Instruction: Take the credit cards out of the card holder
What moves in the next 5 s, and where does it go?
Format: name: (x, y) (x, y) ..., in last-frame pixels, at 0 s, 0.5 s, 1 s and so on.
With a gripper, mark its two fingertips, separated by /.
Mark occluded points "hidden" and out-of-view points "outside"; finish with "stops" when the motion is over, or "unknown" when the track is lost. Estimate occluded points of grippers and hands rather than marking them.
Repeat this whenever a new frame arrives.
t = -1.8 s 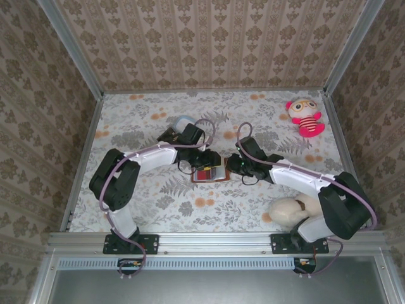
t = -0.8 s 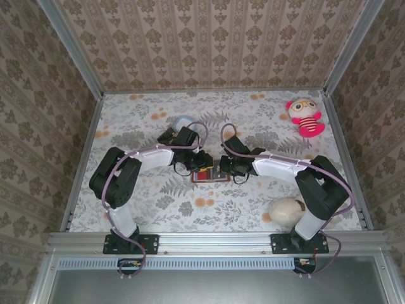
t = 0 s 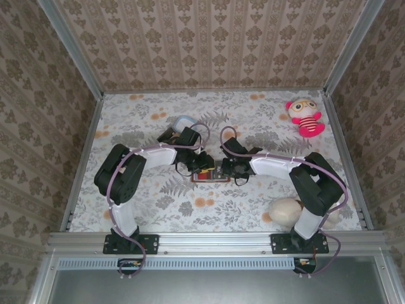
robot's left gripper: (210, 170)/(214, 168) (210, 171)/(213, 169) (210, 170)/(212, 169) (207, 171)/(210, 169) (207, 170)/(209, 169) (207, 169)/(207, 169) (201, 169)/(201, 168) (199, 167)/(202, 166) (205, 164)/(208, 162) (204, 168)/(207, 166) (203, 168)/(207, 166)
robot's right gripper: (226, 172)/(229, 172) (226, 173)/(228, 173) (224, 172)/(226, 173) (222, 171)/(224, 172) (222, 171)/(223, 171) (221, 171)/(222, 171) (221, 170)/(223, 171) (219, 164)/(223, 165) (218, 168)/(222, 169) (218, 170)/(220, 170) (217, 170)/(218, 171)

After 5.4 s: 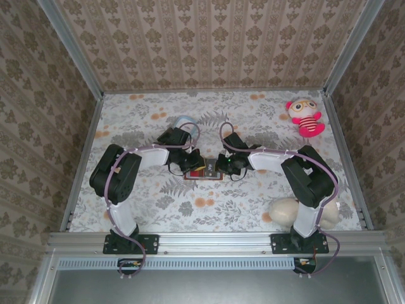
black VIP card: (211, 168) (209, 168) (209, 168) (208, 167) (207, 167) (205, 160) (202, 151) (199, 143) (200, 136) (198, 134) (191, 133)
robot's left gripper: (204, 167)/(204, 167) (197, 168)/(197, 168) (198, 168)/(203, 166) (200, 168)/(203, 166) (201, 166)/(201, 166) (198, 164)/(198, 164) (185, 156)/(185, 156) (193, 141)/(193, 141) (194, 136)/(194, 135) (195, 133)/(196, 132) (189, 132)/(189, 132)
robot's right gripper: (217, 170)/(218, 171) (218, 169)/(220, 170) (217, 169)/(219, 170) (215, 169)/(217, 169) (214, 169)/(216, 169) (215, 168)/(217, 169) (212, 164)/(218, 166) (206, 146)/(215, 150) (204, 140)/(205, 141) (203, 137)/(203, 138) (207, 141)/(215, 146)

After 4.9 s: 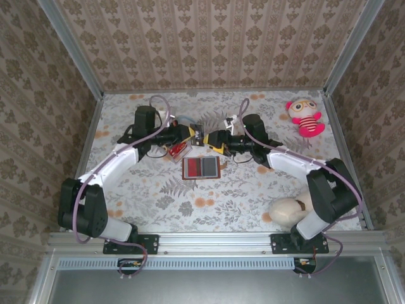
black VIP card: (197, 135) (174, 130) (170, 131) (168, 132) stops
robot's left gripper: (193, 134)/(193, 134) (173, 130)/(173, 130) (166, 128)/(166, 128) (164, 131)/(164, 131) (161, 130)/(167, 134) (149, 121)/(167, 126) (147, 148)/(167, 145) (153, 156)/(171, 152) (163, 163)/(178, 158) (173, 166)/(181, 163) (178, 168)/(185, 165)
robot's right gripper: (204, 141)/(210, 146) (216, 144)/(232, 150) (222, 147)/(239, 153) (221, 148)/(238, 154) (220, 148)/(237, 155) (214, 155)/(229, 160) (204, 166)/(216, 168) (204, 164)/(214, 165) (202, 166)/(212, 166) (197, 166)/(202, 167) (201, 168)/(205, 169)

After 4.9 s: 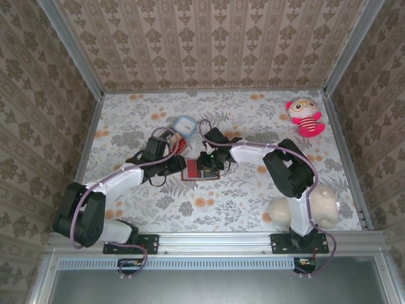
red credit card: (194, 168) (199, 170) (199, 170) (199, 170) (199, 170) (201, 170) (206, 168) (211, 158) (205, 145) (203, 141) (196, 140)
robot's left gripper: (176, 167)/(183, 164) (188, 170)/(191, 169) (190, 168)/(191, 167) (191, 169)/(191, 169) (191, 169)/(191, 169) (190, 169)/(191, 169) (189, 168)/(191, 168) (181, 154)/(194, 148) (192, 145)/(201, 138) (199, 139)/(201, 136) (197, 138)/(197, 138)
robot's right gripper: (199, 168)/(203, 169) (205, 170)/(208, 170) (205, 169)/(207, 170) (204, 169)/(206, 170) (203, 169)/(205, 170) (205, 169)/(206, 169) (212, 168)/(212, 168) (217, 158)/(217, 158) (212, 144)/(212, 144) (210, 139)/(210, 139) (212, 141)/(215, 144)

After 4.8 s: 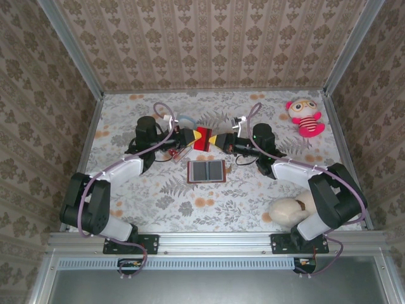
red credit card: (202, 139) (187, 141) (175, 143) stops
robot's left gripper: (200, 136)/(200, 136) (182, 137)/(182, 137) (176, 143)/(176, 143) (178, 139)/(178, 139) (175, 139)/(179, 143) (167, 132)/(181, 139) (164, 143)/(184, 145) (171, 154)/(189, 152) (184, 162)/(200, 158) (188, 167)/(200, 164) (189, 171)/(197, 168)
robot's right gripper: (210, 140)/(210, 140) (223, 139)/(234, 143) (236, 149)/(252, 154) (236, 147)/(252, 152) (235, 148)/(252, 154) (235, 149)/(250, 154) (219, 162)/(231, 165) (214, 170)/(222, 172) (216, 171)/(224, 172) stops

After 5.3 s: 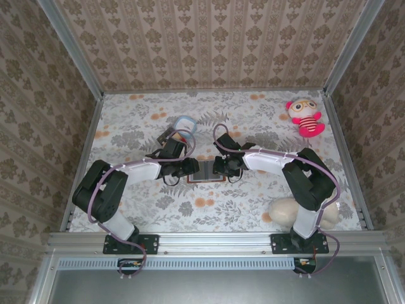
black VIP card: (215, 170) (210, 169) (205, 168) (200, 169) (199, 171) (199, 171) (199, 171) (199, 172) (199, 172) (202, 172) (202, 172)
robot's left gripper: (189, 170)/(197, 168) (189, 170)/(196, 169) (190, 170)/(196, 169) (179, 162)/(186, 160) (185, 165)/(189, 164) (189, 169)/(191, 168) (189, 171)/(190, 170) (190, 171)/(190, 170) (188, 170)/(189, 170) (186, 171)/(187, 171) (192, 168)/(193, 167)
robot's right gripper: (216, 172)/(221, 173) (212, 170)/(216, 171) (202, 168)/(207, 169) (199, 165)/(206, 168) (206, 167)/(211, 169) (205, 168)/(208, 170) (206, 171)/(208, 172) (204, 173)/(206, 174) (204, 173)/(205, 173) (209, 173)/(209, 173) (207, 173)/(211, 174)

